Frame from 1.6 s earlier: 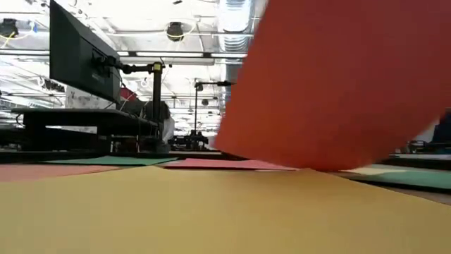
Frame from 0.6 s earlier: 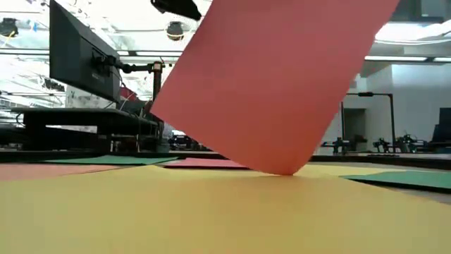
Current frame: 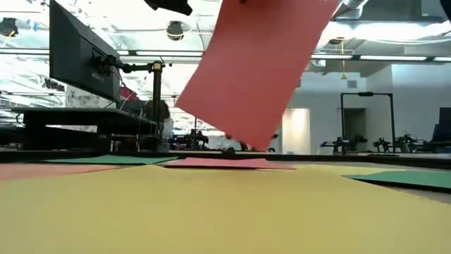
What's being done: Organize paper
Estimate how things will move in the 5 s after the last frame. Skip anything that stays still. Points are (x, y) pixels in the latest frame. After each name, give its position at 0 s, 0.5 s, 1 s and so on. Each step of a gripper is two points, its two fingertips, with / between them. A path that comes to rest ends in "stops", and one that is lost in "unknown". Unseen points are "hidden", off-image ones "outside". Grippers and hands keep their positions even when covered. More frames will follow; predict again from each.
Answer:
red paper sheet: (257, 64) (243, 93) (229, 124) (227, 141) (233, 144) (236, 144) (234, 143) (229, 142) (227, 141) stops
left gripper: (189, 15)/(192, 11) (167, 25)/(169, 22) (148, 33)/(151, 30) (147, 31)/(150, 28) (144, 35)/(147, 32) (139, 53)/(144, 50) (150, 89)/(156, 86) (171, 118)/(175, 113) (183, 124)/(184, 120) (194, 127)/(193, 124) (199, 128)/(198, 125)
right gripper: (242, 4)/(245, 2) (226, 56)/(228, 55) (213, 105)/(215, 103) (217, 118)/(219, 116) (231, 119)/(233, 117) (236, 118)/(238, 116) (224, 116)/(226, 114) (213, 116)/(215, 114) (208, 115)/(210, 113) (206, 114)/(208, 112) (212, 113)/(215, 110)

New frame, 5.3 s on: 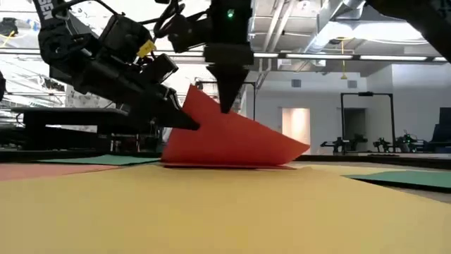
red paper sheet: (224, 140) (226, 137) (226, 136) (225, 136) (225, 137) (224, 137) (233, 135) (233, 134) (231, 135) (226, 139) (225, 146)
left gripper: (198, 129)/(198, 126) (198, 129)/(198, 126) (199, 128)/(199, 125) (199, 127)/(199, 124) (199, 127)/(199, 124) (199, 128)/(199, 125) (198, 130)/(198, 127) (189, 128)/(189, 125) (176, 96)/(177, 93) (172, 73)/(174, 70) (176, 83)/(178, 80)
right gripper: (224, 113)/(227, 110) (232, 83)/(234, 81) (272, 99)/(272, 96) (300, 129)/(297, 122) (294, 140)/(292, 133) (290, 147)/(289, 143) (290, 132)/(289, 128) (290, 124)/(289, 122) (288, 126)/(287, 123) (282, 129)/(280, 125) (277, 137)/(275, 134)

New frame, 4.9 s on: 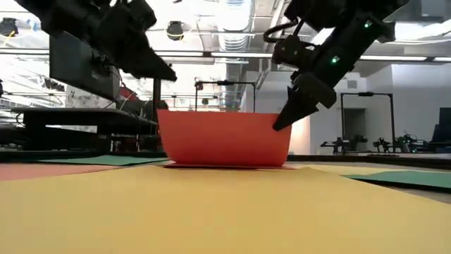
red paper sheet: (224, 143) (227, 160) (225, 163) stops
left gripper: (175, 80)/(177, 78) (179, 92)/(181, 87) (170, 112)/(173, 108) (171, 126)/(174, 121) (173, 127)/(176, 123) stops
right gripper: (276, 131)/(273, 127) (282, 162)/(280, 160) (279, 169)/(277, 166) (275, 160)/(274, 157) (272, 157)/(271, 154) (269, 155)/(269, 152) (269, 154)/(268, 152) (271, 155)/(270, 152) (271, 155)/(269, 152) (274, 158)/(272, 155) (277, 162)/(272, 156)

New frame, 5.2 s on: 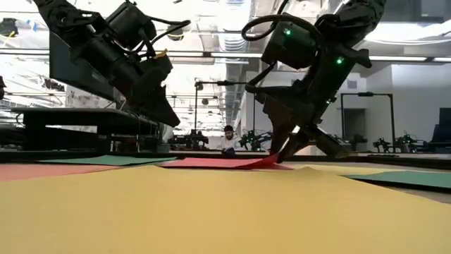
yellow paper sheet: (349, 170) (349, 170) (349, 170) (349, 170) (349, 170) (349, 170) (354, 170) (362, 169) (369, 169) stops
left gripper: (175, 126)/(180, 122) (175, 126)/(180, 122) (175, 126)/(179, 123) (168, 133)/(174, 129) (166, 135)/(172, 131) (166, 135)/(171, 132) (165, 136)/(171, 132) (165, 136)/(171, 133) (158, 142)/(163, 140) (147, 148)/(152, 147) (151, 159)/(155, 158)
right gripper: (278, 163)/(271, 156) (279, 166)/(268, 158) (277, 164)/(266, 158) (275, 143)/(268, 138) (294, 150)/(289, 147) (318, 165)/(315, 163) (320, 168)/(317, 166) (317, 169)/(314, 167) (313, 158)/(310, 155) (308, 161)/(305, 159) (300, 168)/(298, 167)

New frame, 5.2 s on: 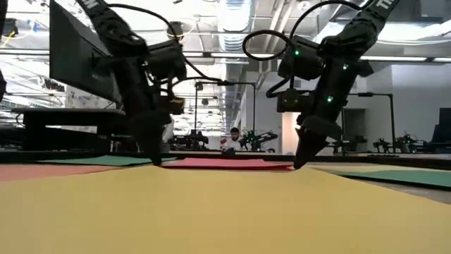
left gripper: (156, 165)/(160, 164) (162, 166)/(166, 164) (164, 166)/(168, 164) (163, 161)/(167, 160) (173, 142)/(177, 140) (175, 142)/(180, 140) stops
right gripper: (297, 169)/(295, 167) (293, 169)/(291, 167) (292, 169)/(290, 167) (297, 166)/(295, 164) (276, 147)/(273, 145) (269, 164)/(266, 161) (262, 171)/(259, 169) (258, 170)/(255, 168) (254, 169)/(251, 167) stops

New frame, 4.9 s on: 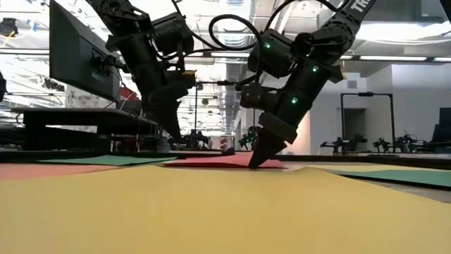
left gripper: (177, 142)/(181, 140) (176, 142)/(181, 140) (175, 142)/(180, 140) (170, 149)/(174, 147) (161, 164)/(164, 163) (164, 166)/(168, 164) (166, 166)/(169, 164) (167, 165)/(171, 164) (170, 157)/(174, 155) (193, 125)/(197, 123) (224, 91)/(228, 88)
right gripper: (252, 169)/(249, 167) (258, 167)/(255, 164) (281, 138)/(278, 135) (298, 130)/(295, 127) (297, 169)/(294, 167) (291, 168)/(288, 166) (290, 168)/(287, 166) (289, 169)/(286, 166) (299, 157)/(296, 155) (339, 129)/(335, 127) (381, 107)/(378, 104)

